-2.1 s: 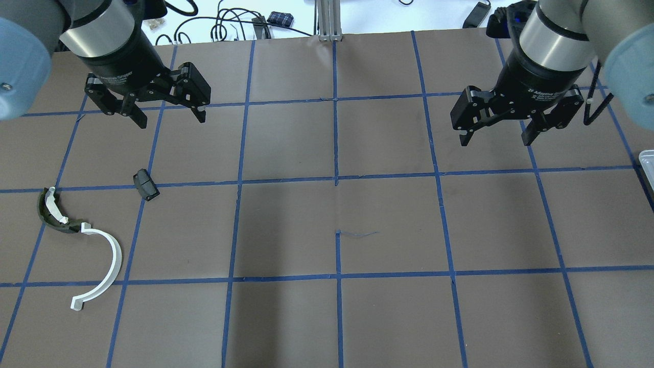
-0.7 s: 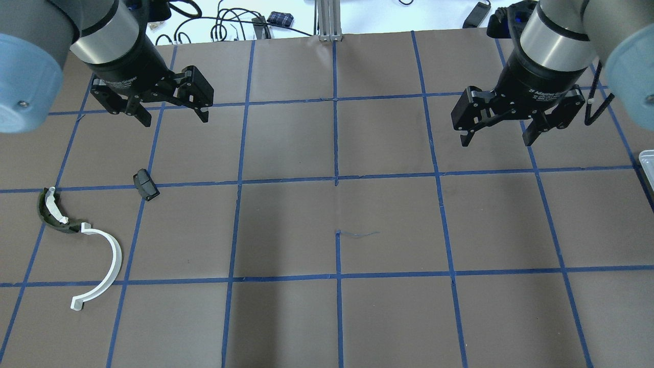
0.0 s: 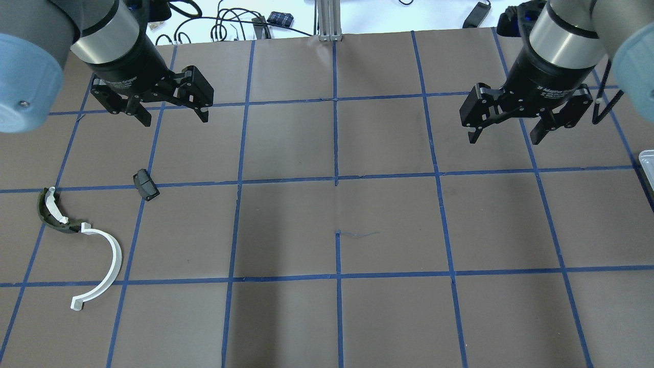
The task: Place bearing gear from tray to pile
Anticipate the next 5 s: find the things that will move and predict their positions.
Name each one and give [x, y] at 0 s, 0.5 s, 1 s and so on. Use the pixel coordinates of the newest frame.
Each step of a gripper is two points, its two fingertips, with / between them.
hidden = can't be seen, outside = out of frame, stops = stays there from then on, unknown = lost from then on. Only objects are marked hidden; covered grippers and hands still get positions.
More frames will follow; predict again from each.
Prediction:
robot's right gripper: [476, 138]/[534, 140] [588, 124]/[647, 137] outside outside outside outside outside outside outside outside outside

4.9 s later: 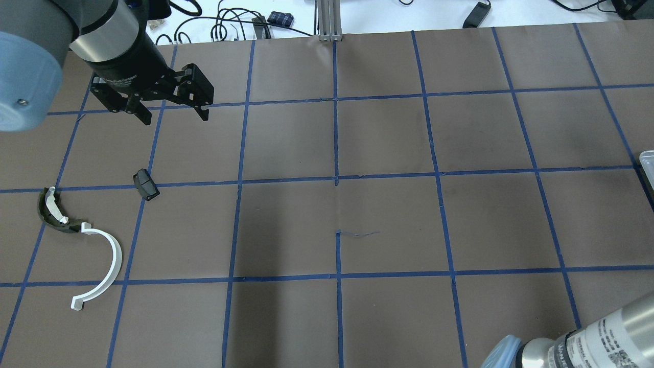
small black bearing gear: hidden [532, 126] [458, 142] [377, 169] [337, 197] [331, 213] [329, 216] [329, 216] [329, 216] hidden hidden
robot's left gripper: [152, 120]/[205, 116] [152, 120]/[205, 116] [152, 121]/[205, 116] [152, 121]/[204, 117] [159, 130]/[210, 126] [186, 164]/[230, 160] [209, 195]/[248, 192] [262, 206]/[299, 201] [301, 209]/[337, 203] [309, 216]/[343, 211] [321, 215]/[334, 213]
robot's right gripper: outside [588, 129]/[600, 131] [448, 143]/[459, 145] [366, 169]/[376, 172] [333, 200]/[342, 202] [328, 214]/[338, 216] [330, 191]/[363, 196] [404, 140]/[442, 142] [515, 119]/[556, 129] [615, 138]/outside outside

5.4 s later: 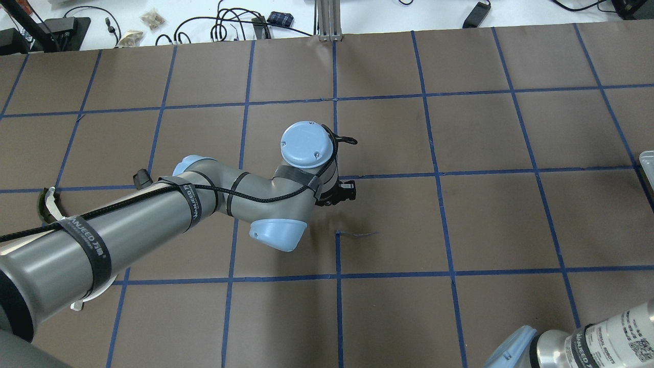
small black bearing gear: hidden hidden hidden hidden hidden hidden hidden [584, 137] [447, 137] [360, 172] [324, 198]
robot's left gripper: [321, 202]/[333, 201] [263, 171]/[275, 170] [181, 167]/[192, 166] [130, 182]/[141, 183] [117, 202]/[128, 203] [100, 196]/[129, 199] [89, 175]/[127, 175] [123, 140]/[170, 135] [167, 120]/[217, 118] [171, 123]/[222, 121] [171, 125]/[221, 122]
robot's right gripper: outside outside outside outside outside outside outside [584, 131]/[595, 134] [436, 139]/[446, 142] [346, 177]/[356, 181] [317, 201]/[327, 205]

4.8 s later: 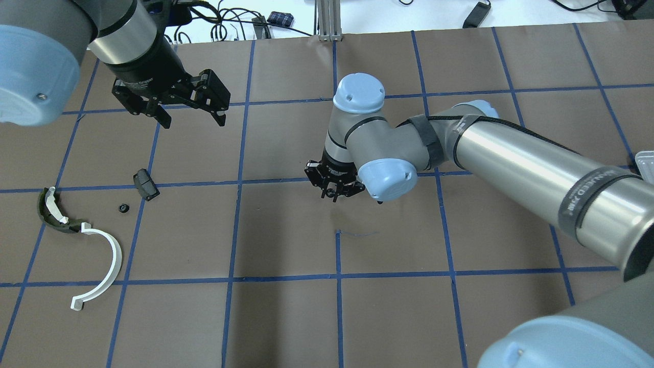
small black bearing gear: [329, 193] [317, 204] [316, 205] [316, 205] [316, 205] [316, 205] [316, 205] [315, 202] [294, 175] [231, 152] [150, 163]
robot's left gripper: [171, 124]/[222, 122] [171, 125]/[222, 123] [174, 127]/[224, 125] [222, 153]/[267, 152] [279, 182]/[316, 180] [298, 199]/[333, 198] [301, 204]/[327, 204] [308, 201]/[318, 201] [298, 175]/[308, 175] [225, 149]/[234, 148] [142, 163]/[151, 163]
robot's right gripper: [326, 195]/[335, 198] [314, 204]/[324, 208] [340, 162]/[375, 173] [441, 118]/[487, 128] [494, 113]/[550, 117] [485, 122]/[543, 125] [469, 134]/[527, 135] [464, 134]/[522, 137] stops

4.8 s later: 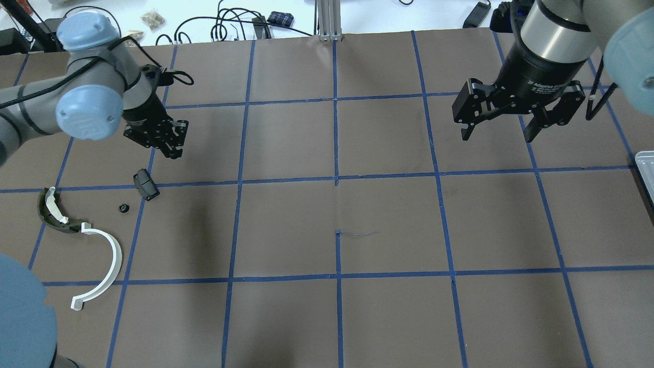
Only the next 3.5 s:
small black bearing gear: [174, 153] [120, 177] [109, 193] [112, 202] stops
robot's left gripper: [170, 153]/[179, 153] [109, 177]/[118, 178] [103, 192]/[111, 192] [94, 194]/[113, 195] [81, 171]/[117, 171] [128, 128]/[173, 118] [154, 136]/[204, 126] [155, 140]/[207, 131]

